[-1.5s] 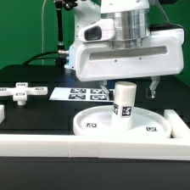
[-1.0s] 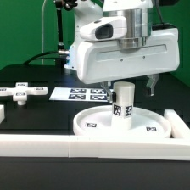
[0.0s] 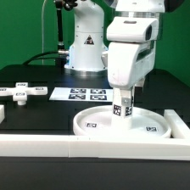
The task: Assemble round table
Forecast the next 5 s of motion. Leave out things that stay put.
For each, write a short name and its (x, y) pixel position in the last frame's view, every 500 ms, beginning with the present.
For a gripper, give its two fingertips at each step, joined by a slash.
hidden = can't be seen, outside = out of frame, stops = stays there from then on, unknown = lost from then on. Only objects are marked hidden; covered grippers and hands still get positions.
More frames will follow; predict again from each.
gripper: (129, 105)/(137, 96) (129, 106)/(127, 96) (128, 106)/(121, 96) (125, 105)/(122, 98) (121, 105)/(126, 98) (116, 104)/(129, 99) (113, 102)/(133, 101) (112, 101)/(133, 102) (114, 100)/(132, 103) (117, 100)/(131, 104) (121, 99)/(128, 105)

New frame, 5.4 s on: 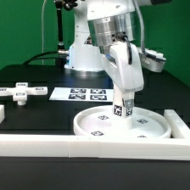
gripper: (122, 99)/(128, 106) (125, 84)/(143, 90) (124, 82)/(143, 87) (126, 76)/(150, 79) (114, 73)/(137, 74) (106, 79)/(136, 78) (101, 81)/(131, 78) (81, 82)/(109, 77) (71, 81)/(99, 77) (62, 82)/(80, 79) (58, 83)/(75, 79)

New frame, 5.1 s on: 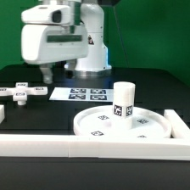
white cross-shaped table base: (21, 92) (21, 92) (21, 92) (21, 92) (21, 92) (21, 92) (21, 92) (21, 92) (21, 92) (22, 92) (25, 90)
gripper: (52, 83)/(69, 79) (36, 82)/(54, 78) (23, 82)/(43, 78) (10, 82)/(30, 78) (13, 85)/(32, 80) (15, 87)/(35, 82) (7, 90)/(27, 84) (8, 92)/(28, 86) (10, 95)/(29, 88) (12, 95)/(26, 90) (14, 94)/(27, 89)

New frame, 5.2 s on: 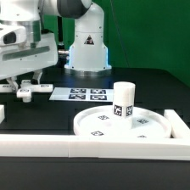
white cross-shaped table base: (26, 90) (52, 74) (54, 73) (66, 65) (83, 58) (116, 56) (123, 62) (125, 68) (124, 74) (123, 79) (122, 80)
gripper: (17, 92)/(31, 87) (43, 75)/(59, 72) (40, 73)/(56, 70) (62, 60)/(77, 57) (77, 55)/(91, 53) (107, 56)/(119, 53) (116, 62)/(128, 58) (119, 70)/(131, 65) (117, 75)/(129, 70) (116, 83)/(127, 77) (116, 83)/(126, 77)

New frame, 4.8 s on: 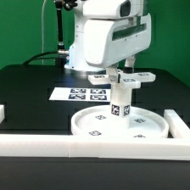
white cross-shaped table base: (122, 80) (122, 80) (121, 80) (123, 81) (123, 81) (125, 81) (125, 82) (125, 81) (125, 82) stops
gripper: (116, 83)/(126, 77) (116, 83)/(126, 77) (113, 82)/(128, 78) (110, 81)/(132, 79) (112, 81)/(135, 80) (115, 80)/(134, 82) (119, 80)/(130, 83) (123, 79)/(126, 84) (124, 77)/(130, 84) (128, 68)/(139, 74) (123, 70)/(152, 71)

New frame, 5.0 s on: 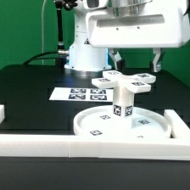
gripper: (123, 70)/(152, 71) (120, 72)/(153, 70) (120, 74)/(152, 68) (124, 77)/(146, 70) (125, 78)/(138, 71) (127, 79)/(133, 72) (122, 83)/(129, 75) (120, 86)/(128, 77) (121, 85)/(127, 79) (113, 84)/(126, 79) (112, 83)/(132, 79)

